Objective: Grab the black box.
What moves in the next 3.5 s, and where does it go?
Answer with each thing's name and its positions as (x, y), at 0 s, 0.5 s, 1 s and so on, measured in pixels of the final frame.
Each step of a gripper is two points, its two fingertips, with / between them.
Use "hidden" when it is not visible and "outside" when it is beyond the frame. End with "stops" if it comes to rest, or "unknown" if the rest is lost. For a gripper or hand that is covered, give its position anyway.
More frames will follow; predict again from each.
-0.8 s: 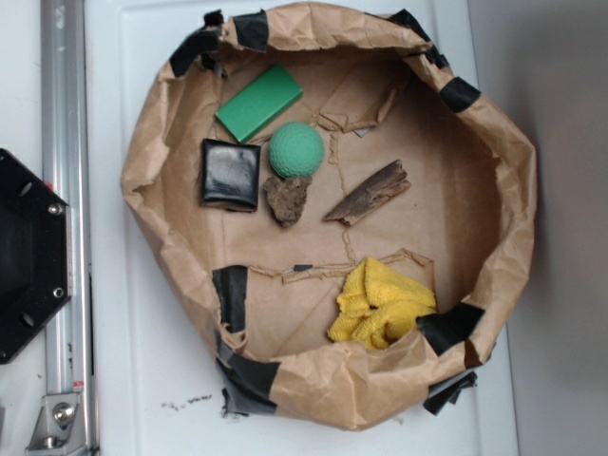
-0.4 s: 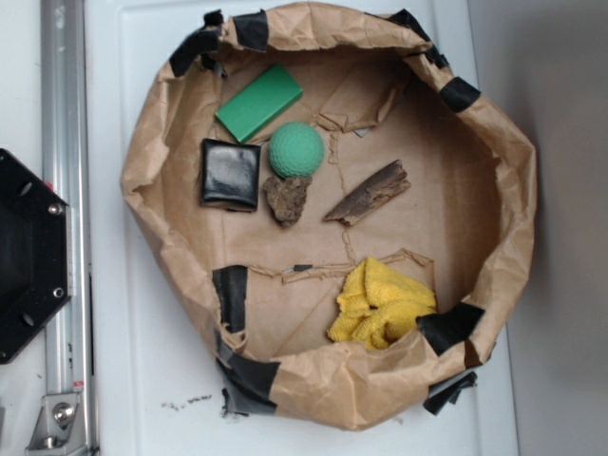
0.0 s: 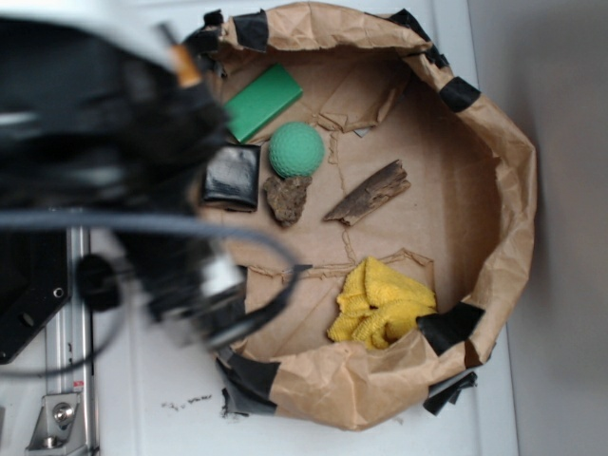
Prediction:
green ball: (296, 150) (296, 150) (296, 150) (296, 150) (296, 150) (296, 150) hidden (329, 139)
brown rock: (287, 199) hidden hidden hidden (287, 199) (287, 199) hidden (332, 195)
piece of wood: (370, 193) (370, 193) (370, 193) (370, 193) (370, 193) (372, 193) (384, 194) (384, 194)
black robot gripper: (185, 142)/(188, 290) (226, 125)/(236, 269) (239, 112)/(251, 256) (228, 110)/(237, 255) (218, 108)/(221, 243) (238, 111)/(239, 239) (300, 112)/(295, 230) (274, 110)/(270, 237)

